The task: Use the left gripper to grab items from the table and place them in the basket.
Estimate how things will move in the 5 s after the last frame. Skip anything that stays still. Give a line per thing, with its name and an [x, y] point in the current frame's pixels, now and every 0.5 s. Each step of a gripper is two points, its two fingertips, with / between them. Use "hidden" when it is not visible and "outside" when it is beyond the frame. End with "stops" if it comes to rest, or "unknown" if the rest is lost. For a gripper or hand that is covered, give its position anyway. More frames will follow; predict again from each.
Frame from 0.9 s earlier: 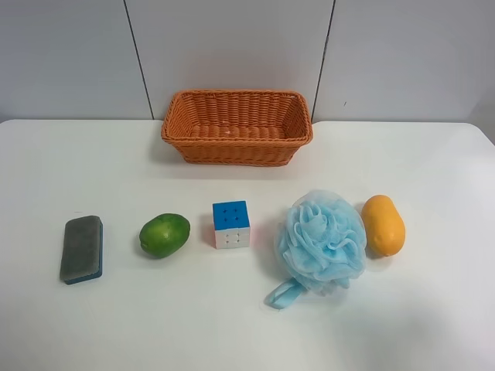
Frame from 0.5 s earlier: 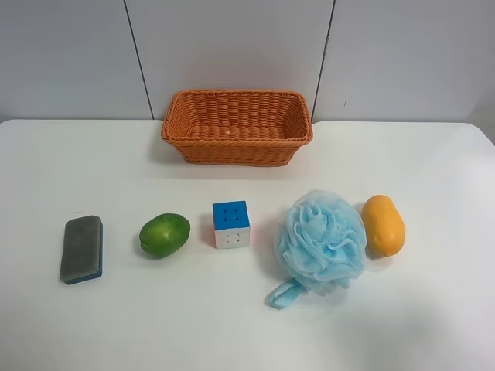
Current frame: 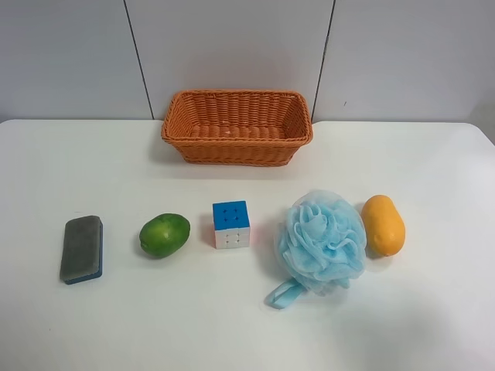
green lime: [165, 235] [165, 235] [165, 235] [165, 235] [165, 235] [164, 235] [164, 236] [165, 220] [172, 164] [179, 109] [207, 94]
black robot gripper: outside outside outside [116, 205]/[110, 167] [156, 230]/[161, 199] [163, 239]/[164, 208] [170, 247]/[167, 218] [178, 237]/[170, 210] [189, 180]/[172, 159] [199, 122]/[175, 107] [225, 105]/[199, 94]

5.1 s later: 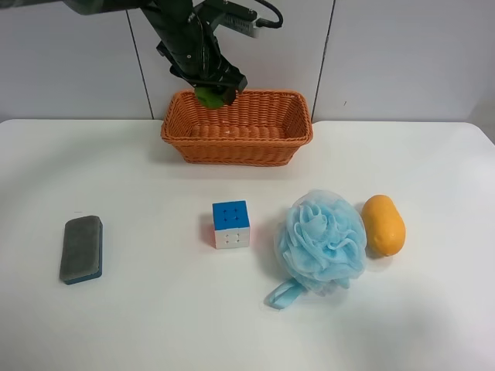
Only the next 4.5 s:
green lime: [212, 93] [232, 111] [240, 125] [266, 123] [272, 123] [267, 124] stops
black robot gripper: [230, 103]/[203, 93] [246, 118]/[222, 108] [252, 126]/[215, 111] [232, 88]/[183, 74] [187, 58]/[127, 45] outside outside outside outside outside

